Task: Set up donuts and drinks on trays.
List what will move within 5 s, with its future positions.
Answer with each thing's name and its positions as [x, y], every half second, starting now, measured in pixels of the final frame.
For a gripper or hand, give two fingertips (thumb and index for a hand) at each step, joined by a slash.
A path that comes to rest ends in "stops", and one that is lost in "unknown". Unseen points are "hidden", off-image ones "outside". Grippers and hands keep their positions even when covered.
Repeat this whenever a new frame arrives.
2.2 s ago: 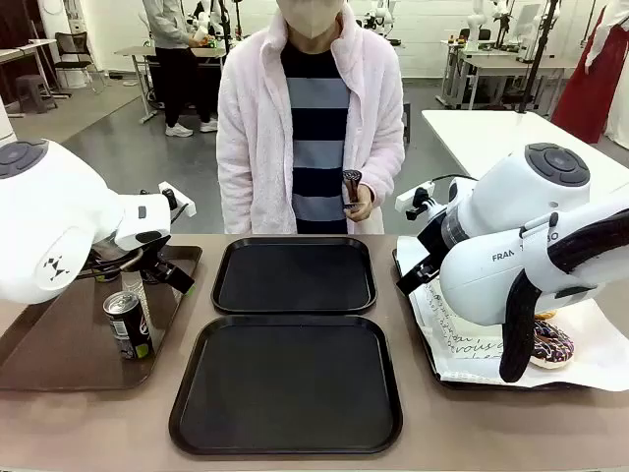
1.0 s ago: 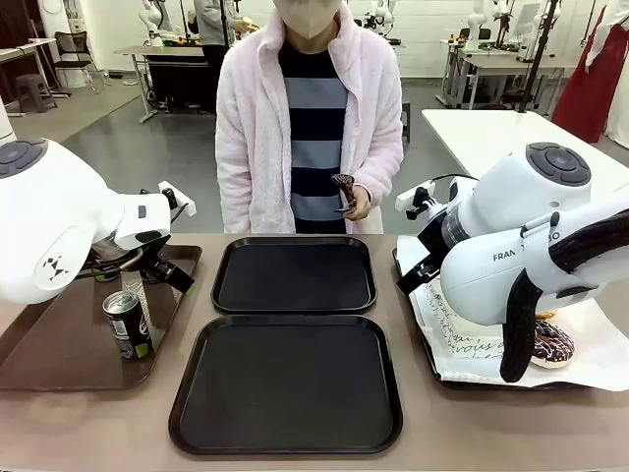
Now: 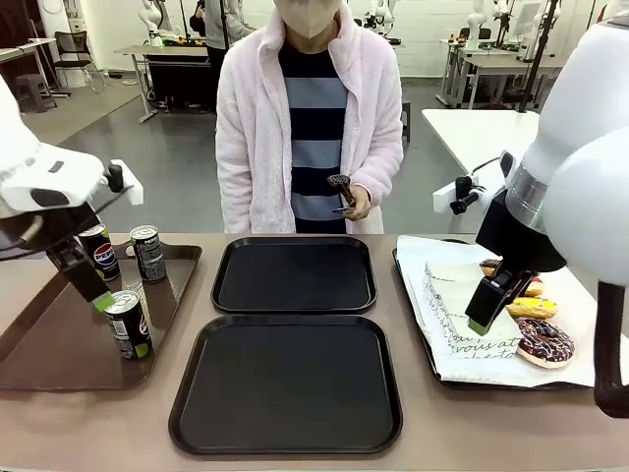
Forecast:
chocolate glazed donut: [503, 269] [503, 269] [503, 269] [503, 269] [503, 269] [503, 269] [503, 269] [503, 269] [503, 270] [505, 266] [492, 227]
metal tongs: [345, 195] [345, 195] [345, 196] [345, 198] [345, 199] [348, 199] [411, 203] [485, 220] [524, 241] [520, 240] [491, 218]
hand on the left: outside outside outside outside outside outside outside outside outside [284, 210]/[277, 218] [384, 239]/[398, 241]
hand on the right: [349, 197]/[344, 214] [349, 197]/[344, 214] [349, 197]/[344, 215] [349, 198]/[344, 217] [349, 199]/[345, 217] [352, 200]/[349, 219] [411, 198]/[417, 214] [478, 207]/[495, 218] [513, 225]/[535, 232] [510, 226]/[531, 233] [477, 211]/[495, 215]
robot's left gripper: [110, 310]/[87, 277] [108, 310]/[85, 277] [81, 271]/[71, 273] [18, 204]/[30, 240] outside outside outside outside outside outside [57, 227]/[10, 225]
robot's right gripper: [512, 298]/[475, 331] [517, 296]/[479, 329] [553, 293]/[533, 284] outside outside outside stops

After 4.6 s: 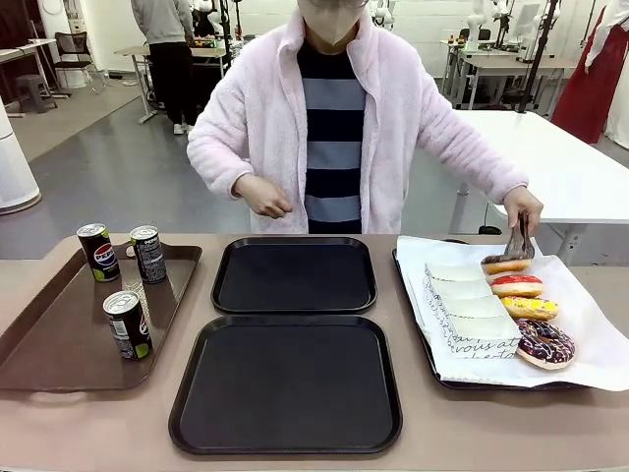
black Pepsi can: [128, 324] [128, 324] [128, 324] [128, 324] [128, 324] [128, 324] [128, 324] [128, 324] [128, 324] [126, 321] [93, 261]
chocolate glazed donut: [506, 265] [488, 217] [449, 205] [388, 194] [301, 206] [302, 242] [326, 272] [332, 279] stops
white paper box with lettering: [456, 279] [455, 280] [389, 256] [321, 236] [286, 232] [304, 255] [328, 282] [335, 288] stops
metal tongs: [520, 239] [484, 213] [453, 202] [406, 193] [342, 200] [348, 199] [361, 196] [363, 200] [368, 203] [384, 201] [523, 235]
hand on the left: [291, 208]/[283, 214] [407, 247]/[427, 248] [362, 231]/[369, 241] [307, 217]/[307, 235] [267, 210]/[270, 230] [284, 234]/[288, 252] [303, 253]/[301, 266] [279, 240]/[270, 247] [262, 231]/[254, 236] [273, 206]/[267, 211] [284, 199]/[279, 205]
hand on the right: [510, 225]/[531, 233] [469, 207]/[486, 210] [448, 199]/[460, 205] [413, 192]/[419, 202] [359, 195]/[357, 209] [355, 197]/[355, 213] [362, 195]/[363, 212] [359, 196]/[367, 213] [361, 197]/[371, 214] [386, 198]/[395, 219] [506, 220]/[530, 228]
robot's left gripper: outside [72, 237]/[23, 232] [99, 253]/[50, 247] [98, 253]/[49, 247] [117, 260]/[65, 253] [131, 286]/[76, 280] [143, 303]/[91, 299] [151, 316]/[100, 313] [133, 323]/[125, 322] [143, 318]/[112, 316] [116, 263]/[80, 260]

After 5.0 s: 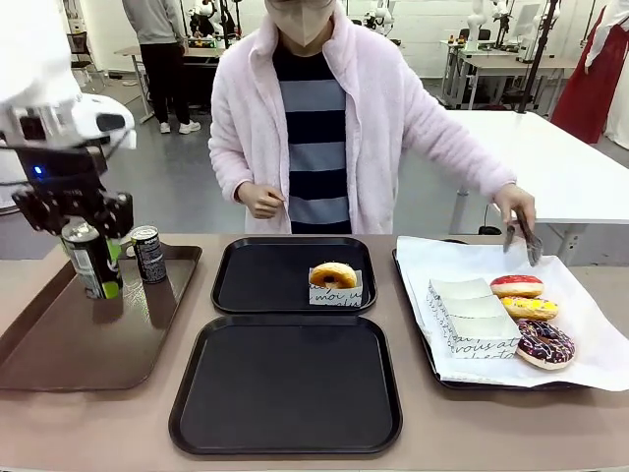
black Pepsi can: [93, 261] [98, 256] [102, 251] [141, 241] [216, 232] [182, 267] [108, 304] [96, 312] [101, 309] [168, 274] [201, 262]
red glazed donut: [517, 286] [511, 258] [504, 230] [484, 199] [459, 188] [374, 183] [296, 198] [279, 210] [320, 230] [334, 242] [335, 244]
white paper box with lettering: [462, 297] [461, 297] [460, 298] [459, 298] [439, 264] [280, 229] [279, 221] [281, 224] [320, 242] [333, 254] [334, 256]
metal tongs: [523, 235] [509, 225] [496, 215] [472, 196] [451, 185] [395, 183] [343, 192] [345, 182] [375, 181] stops
hand on the left: [284, 199]/[279, 205] [332, 217]/[335, 221] [380, 236]/[392, 238] [426, 273]/[437, 284] [421, 246]/[424, 270] [258, 211]/[265, 230] [256, 203]/[265, 222] [258, 205]/[265, 223] [299, 228]/[306, 245] [301, 227]/[301, 242] outside
hand on the right: [506, 220]/[530, 228] [496, 215]/[517, 220] [485, 209]/[505, 211] [462, 197]/[480, 198] [442, 186]/[457, 192] [405, 179]/[406, 198] [360, 186]/[357, 201] [357, 184]/[356, 202] [369, 184]/[373, 200] stops
robot's left gripper: [116, 263]/[80, 260] [108, 243]/[70, 240] [109, 246]/[72, 243] [161, 234]/[127, 230] [234, 230]/[205, 225] [205, 263]/[178, 253] [106, 309]/[84, 291] [112, 314]/[90, 297] [113, 313]/[91, 295] [184, 277]/[162, 263] [234, 243]/[212, 234]

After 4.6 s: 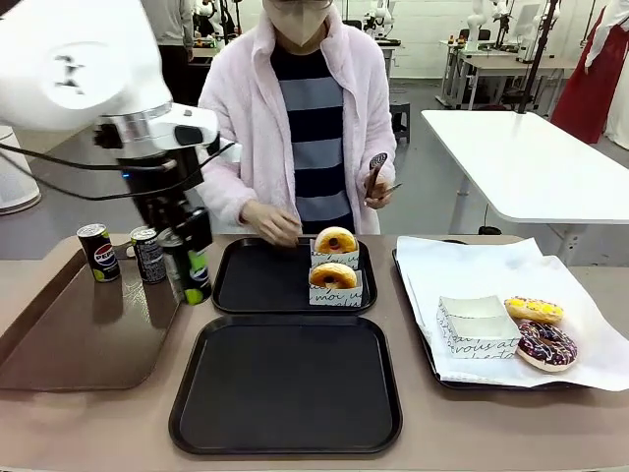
black Pepsi can: [185, 265] [205, 261] [225, 256] [237, 255] [237, 260] [237, 265] stops
yellow glazed donut: [534, 311] [534, 311] [534, 311] [534, 311] [534, 311] [534, 312] [534, 313] [534, 313] [519, 292] [488, 254] [460, 226]
metal tongs: [379, 179] [376, 181] [372, 183] [394, 197] [455, 229] [517, 261] [551, 279] [544, 275] [526, 258] [492, 233] [454, 218]
hand on the left: [299, 225]/[297, 240] outside outside outside outside outside outside outside outside [274, 241]/[271, 248] [353, 262]/[358, 271]
hand on the right: [369, 182]/[374, 198] [365, 185]/[372, 200] [362, 188]/[369, 202] [383, 199]/[394, 212] [440, 222]/[458, 232] [497, 245]/[523, 253] [530, 260]/[557, 265] [525, 260]/[547, 262] [510, 249]/[530, 247] [477, 228]/[496, 230] [442, 212]/[457, 221]
robot's left gripper: [200, 266]/[178, 254] [237, 243]/[214, 234] [239, 247]/[217, 238] [251, 258]/[231, 251] [255, 267]/[224, 256] [255, 262]/[223, 249] [237, 255]/[203, 238] [203, 266]/[167, 247] [207, 267]/[172, 248] [139, 224]/[99, 217] [94, 198]/[48, 197]

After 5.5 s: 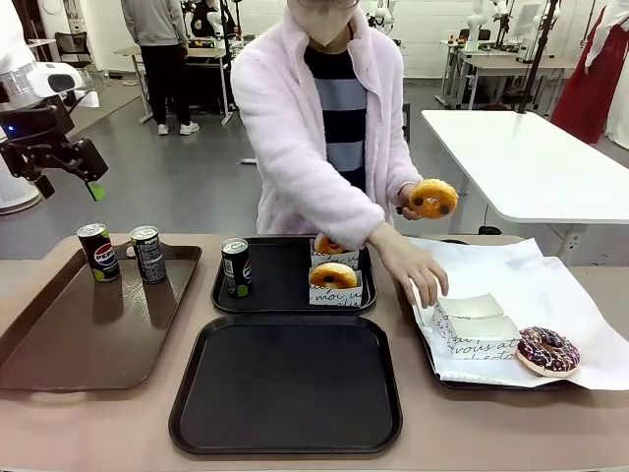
black Pepsi can: [98, 253] [98, 253] [98, 253] [98, 253] [98, 253] [98, 253] [96, 251] [62, 237] [36, 234] [26, 242] [86, 247]
yellow glazed donut: [432, 199] [429, 194] [365, 185] [309, 181] [297, 197] [298, 217] [329, 306] [350, 383] [350, 399] stops
white paper box with lettering: [469, 316] [441, 298] [361, 247] [297, 206] [297, 210] [301, 235] [329, 326] [348, 396] [348, 407] stops
metal tongs: [417, 203] [413, 200] [380, 185] [352, 174] [352, 177] [380, 186] [400, 192] [405, 194] [396, 193] [382, 191] [378, 191]
hand on the left: [432, 282]/[445, 294] [429, 265]/[428, 293] [343, 221]/[346, 244] [274, 186]/[281, 205] [272, 189]/[279, 208] [273, 208]/[277, 232] [302, 294]/[306, 322] [320, 354]/[320, 381] [285, 304]/[284, 324] [229, 212]/[229, 222] [224, 193]/[224, 201]
hand on the right: [407, 197]/[418, 212] [403, 194]/[413, 211] [387, 181]/[388, 198] [372, 169]/[366, 186] [364, 164]/[360, 181] [373, 179]/[378, 194] [385, 185]/[395, 200] [388, 186]/[399, 201] [379, 186]/[389, 201] [366, 188]/[377, 201] [363, 188]/[374, 201]
robot's left gripper: [99, 198]/[53, 197] [99, 199]/[53, 197] [102, 227]/[64, 222] [107, 230]/[69, 226] [113, 239]/[76, 236] [108, 250]/[93, 249] [102, 251]/[98, 251] [82, 232]/[56, 230] [39, 237]/[13, 232] [39, 242]/[13, 237] [90, 239]/[66, 234]

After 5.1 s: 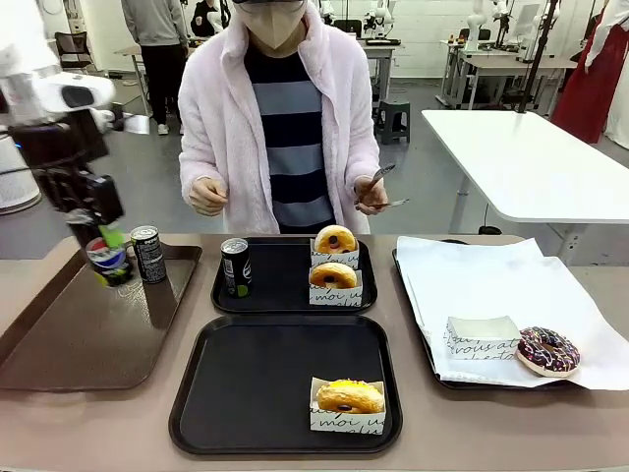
black Pepsi can: [101, 248] [169, 279] [208, 313] [224, 327] [220, 336] [217, 339] stops
dark donut with sprinkles: [547, 351] [547, 351] [547, 351] [547, 351] [547, 351] [548, 352] [549, 355] [471, 287] [341, 172] [289, 160] [291, 177]
white paper box with lettering: [483, 337] [483, 337] [483, 337] [470, 315] [376, 226] [291, 189] [292, 185] [292, 186] [292, 191] stops
metal tongs: [377, 191] [400, 192] [419, 193] [430, 192] [437, 206] [464, 243] [506, 284] [467, 253] [374, 174] [348, 159] [349, 160]
hand on the left: [225, 193]/[225, 201] [282, 185]/[277, 194] [420, 282]/[432, 294] [449, 306]/[454, 329] [353, 222]/[358, 238] [270, 179]/[276, 196] stops
hand on the right: [363, 188]/[374, 202] [382, 190]/[393, 204] [401, 187]/[412, 201] [411, 185]/[423, 199] [419, 196]/[432, 211] [444, 225]/[460, 237] [482, 262]/[501, 270] [461, 240]/[473, 248] [401, 178]/[401, 190] [372, 154]/[368, 170] [376, 160]/[370, 177]
robot's left gripper: [111, 244]/[89, 237] [181, 280]/[163, 266] [222, 319]/[206, 300] [238, 332]/[223, 313] [230, 344]/[217, 324] [228, 348]/[216, 325] [232, 347]/[213, 314] [222, 316]/[201, 283] [162, 287]/[131, 261] [124, 281]/[88, 262] [128, 281]/[93, 261]

